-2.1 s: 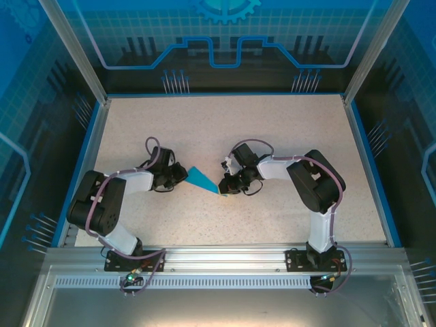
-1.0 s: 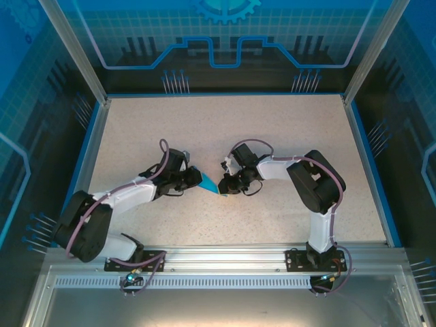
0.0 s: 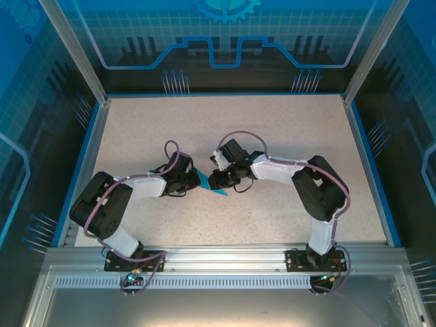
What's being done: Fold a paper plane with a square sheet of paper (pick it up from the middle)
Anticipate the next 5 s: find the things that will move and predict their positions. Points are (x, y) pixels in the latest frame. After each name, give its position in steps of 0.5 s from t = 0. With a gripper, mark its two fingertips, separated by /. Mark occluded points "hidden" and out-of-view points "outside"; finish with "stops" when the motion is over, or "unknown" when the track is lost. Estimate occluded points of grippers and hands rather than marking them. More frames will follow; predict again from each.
robot's left gripper: (196, 181)/(197, 181) (196, 181)/(197, 181) (196, 181)/(197, 181) (196, 182)/(197, 181) (196, 181)/(197, 181) (196, 181)/(197, 181) (196, 181)/(197, 181) (193, 179)/(200, 175) (191, 175)/(205, 169) (189, 180)/(205, 173) (186, 185)/(200, 179)
robot's right gripper: (210, 187)/(213, 186) (211, 191)/(213, 191) (219, 195)/(221, 194) (223, 198)/(225, 198) (228, 200)/(229, 200) (217, 195)/(218, 195) (223, 202)/(224, 201) (235, 188)/(241, 186) (244, 175)/(261, 173) (246, 178)/(264, 176) (246, 178)/(264, 176)

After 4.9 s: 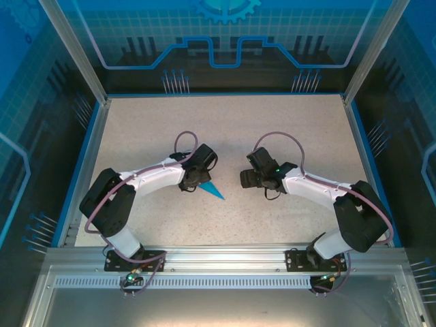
blue folded paper plane: (202, 182) (202, 182) (201, 183) (234, 169) (232, 180) (231, 185) stops
robot's left gripper: (187, 183)/(202, 177) (188, 187)/(194, 184) (194, 177)/(194, 177) (223, 164)/(224, 164) (224, 177)/(224, 177) (221, 180)/(221, 180) stops
robot's right gripper: (246, 178)/(264, 176) (246, 178)/(264, 176) (247, 172)/(265, 172) (253, 166)/(270, 169) (243, 178)/(257, 179) (232, 193)/(244, 192) (228, 193)/(241, 191) (228, 194)/(240, 192) (228, 195)/(237, 194) (229, 197)/(235, 197) (229, 200)/(236, 200)

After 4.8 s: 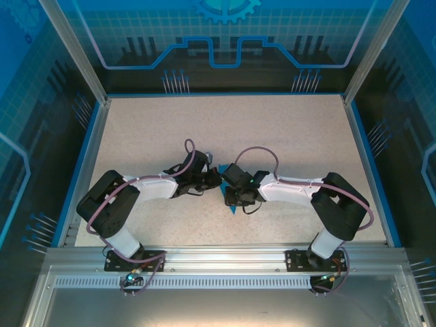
blue folded paper plane: (230, 185) (230, 185) (229, 181) (231, 180) (236, 166) (234, 149) stops
robot's left gripper: (220, 180)/(221, 180) (219, 181)/(221, 180) (196, 177)/(205, 173) (189, 182)/(200, 177) (179, 185)/(197, 176) (164, 184)/(185, 174) (163, 186)/(184, 176) (154, 174)/(176, 164) (130, 162)/(153, 152) (130, 162)/(154, 157) (140, 154)/(163, 153)
robot's right gripper: (229, 200)/(235, 200) (230, 197)/(234, 197) (230, 194)/(233, 194) (233, 195)/(236, 194) (238, 179)/(239, 179) (237, 159)/(238, 159) (234, 162)/(237, 162) (232, 146)/(246, 146) (286, 140)/(312, 144) (299, 160)/(324, 164) (290, 154)/(314, 154)

